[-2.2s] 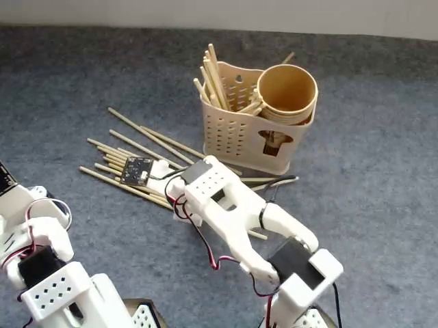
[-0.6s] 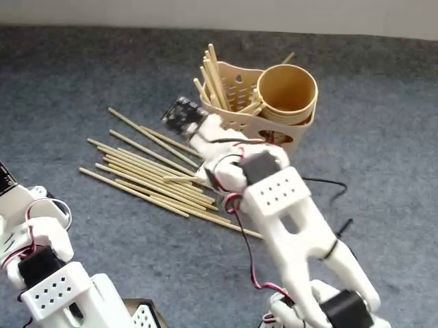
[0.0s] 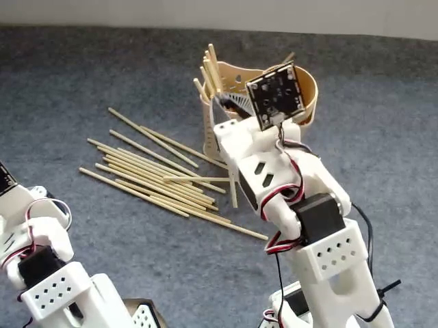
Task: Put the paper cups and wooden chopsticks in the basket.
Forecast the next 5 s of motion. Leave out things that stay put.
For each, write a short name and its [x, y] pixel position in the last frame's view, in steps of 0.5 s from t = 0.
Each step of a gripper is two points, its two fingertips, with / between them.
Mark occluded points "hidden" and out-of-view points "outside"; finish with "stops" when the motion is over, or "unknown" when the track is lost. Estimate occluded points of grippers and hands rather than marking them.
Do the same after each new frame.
wooden chopstick: [229, 156] [234, 65] [248, 40] [245, 90] [245, 100] stops
wooden chopstick: [173, 201] [173, 201] [173, 201] [173, 201] [173, 201] [173, 201] [173, 201] [173, 201] [177, 199] [182, 204] [179, 223]
wooden chopstick: [209, 217] [209, 217] [209, 217] [209, 217] [209, 217] [209, 217] [209, 217] [209, 217] [209, 217] hidden [222, 230]
right gripper: [215, 98]/[221, 95] [240, 15]/[250, 14] [262, 0]/[271, 0] [248, 21]/[266, 16] [232, 78]/[250, 71] [214, 145]/[230, 136] [200, 203]/[213, 192] [201, 217]/[210, 205] [202, 216]/[209, 207] [204, 216]/[210, 209] [205, 221]/[212, 211]

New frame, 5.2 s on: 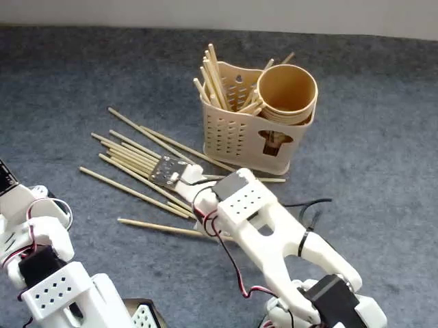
wooden chopstick: [177, 230] [174, 232] [173, 230] [172, 229] [177, 228] [183, 227] [189, 187] [194, 136] [211, 93] [231, 51] [230, 58]
right gripper: [205, 223]/[214, 212] [190, 238]/[198, 223] [182, 235]/[188, 224] [174, 233]/[178, 225] [174, 229]/[178, 222] [176, 226]/[180, 219] [183, 188]/[189, 183] [191, 142]/[200, 139] [206, 88]/[216, 86] [222, 32]/[232, 29] [220, 41]/[230, 38]

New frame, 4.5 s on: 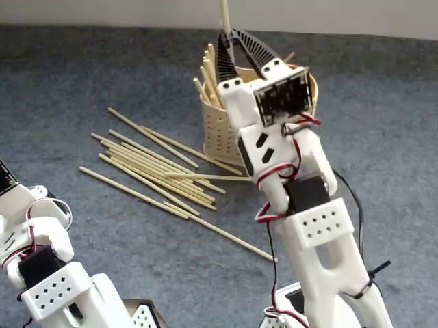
wooden chopstick: [231, 51] [230, 58] [224, 123] stops
wooden chopstick: [220, 231] [220, 231] [220, 231] [220, 231] [220, 231] [220, 231] [220, 231] [220, 231] [218, 230] [212, 221] [206, 212]
right gripper: [222, 32]/[232, 29] [220, 41]/[230, 38] [220, 56]/[237, 45] [207, 92]/[227, 78] [198, 152]/[215, 140] [191, 201]/[205, 189] [188, 225]/[197, 211] [188, 223]/[196, 211] [190, 218]/[195, 211] [191, 208]/[197, 202] [192, 198]/[198, 193]

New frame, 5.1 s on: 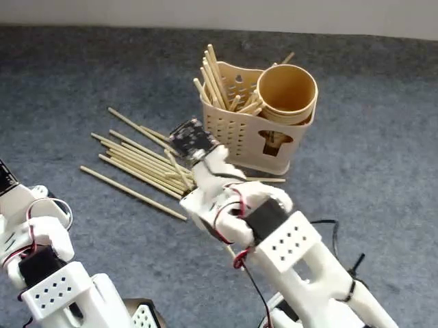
wooden chopstick: [205, 210] [223, 136] [239, 66] [230, 51] [226, 86] [225, 96] stops
left gripper: [33, 197]/[40, 194] [33, 197]/[40, 194] [33, 197]/[40, 194] [33, 197]/[40, 194] [33, 197]/[40, 194] [36, 195]/[43, 192] [40, 193]/[47, 190] [53, 177]/[59, 174] [66, 164]/[74, 161] [80, 169]/[91, 163] [85, 183]/[105, 172]
right gripper: [192, 196]/[198, 191] [214, 122]/[224, 120] [236, 56]/[248, 57] [227, 34]/[239, 33] [233, 31]/[247, 27] [232, 85]/[243, 81] [229, 152]/[235, 150] [231, 160]/[237, 158] [233, 167]/[239, 165] [231, 168]/[237, 166] [223, 171]/[229, 169]

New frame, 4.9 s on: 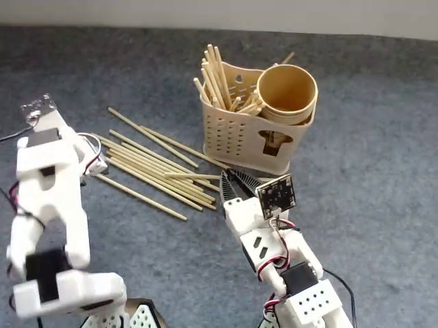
wooden chopstick: [133, 193] [133, 193] [119, 207] [97, 208] [94, 196] [100, 165] [126, 108] [169, 53] [202, 40] [216, 67] [224, 97]
left gripper: [83, 183]/[104, 171] [91, 183]/[111, 177] [100, 178]/[107, 176] [73, 182]/[79, 179] [68, 166]/[74, 163] [74, 129]/[80, 126] [100, 67]/[107, 64] [146, 18]/[154, 15] [178, 2]/[191, 1] [176, 9]/[197, 9] [155, 25]/[181, 27]

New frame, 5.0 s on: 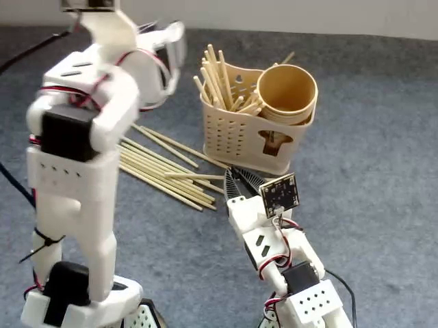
wooden chopstick: [151, 182] [151, 182] [151, 182] [151, 182] [149, 179] [149, 178] [149, 177] [146, 179] [124, 194] [105, 197] [105, 148]
left gripper: [155, 25]/[181, 27] [114, 104]/[135, 103] [94, 159]/[112, 155] [105, 176]/[125, 171] [106, 173]/[125, 170] [106, 169]/[125, 166] [107, 166]/[126, 162] [105, 163]/[124, 159] [97, 167]/[109, 164] [88, 161]/[94, 159] [81, 107]/[88, 104]

